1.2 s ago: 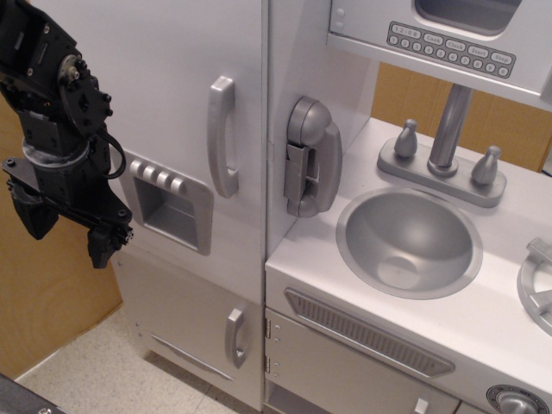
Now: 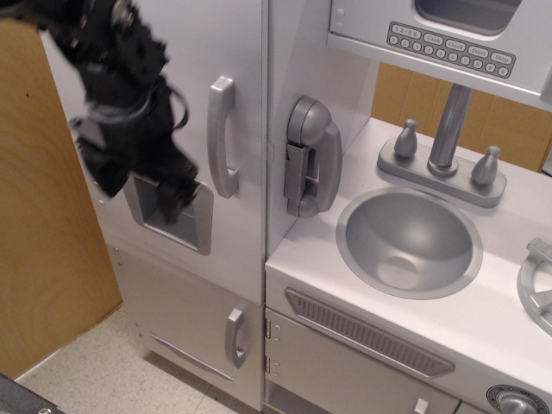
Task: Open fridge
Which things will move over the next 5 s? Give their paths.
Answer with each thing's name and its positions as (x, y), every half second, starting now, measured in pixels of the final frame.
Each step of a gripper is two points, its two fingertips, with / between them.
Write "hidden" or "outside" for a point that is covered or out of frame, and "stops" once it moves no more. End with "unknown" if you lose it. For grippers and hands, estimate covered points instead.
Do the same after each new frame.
silver upper fridge door: (166, 134) (166, 134) (166, 134) (165, 134) (164, 134) (159, 137) (139, 146) (126, 151) stops
black robot gripper: (111, 197)/(170, 223) (160, 173)/(218, 196) (182, 152)/(241, 173) (184, 139)/(233, 158) (190, 137)/(221, 151) (184, 142)/(201, 151) (138, 188)/(167, 209) (121, 251)/(174, 292) (175, 257)/(229, 289) (224, 229)/(282, 254) (228, 206)/(290, 228)

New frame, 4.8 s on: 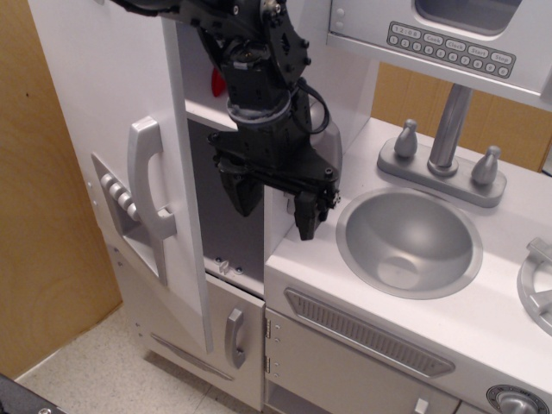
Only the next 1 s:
silver upper fridge door: (126, 151) (117, 155) (92, 183)
black robot gripper: (245, 216)/(306, 240) (203, 191)/(266, 210) (133, 193)/(193, 213)

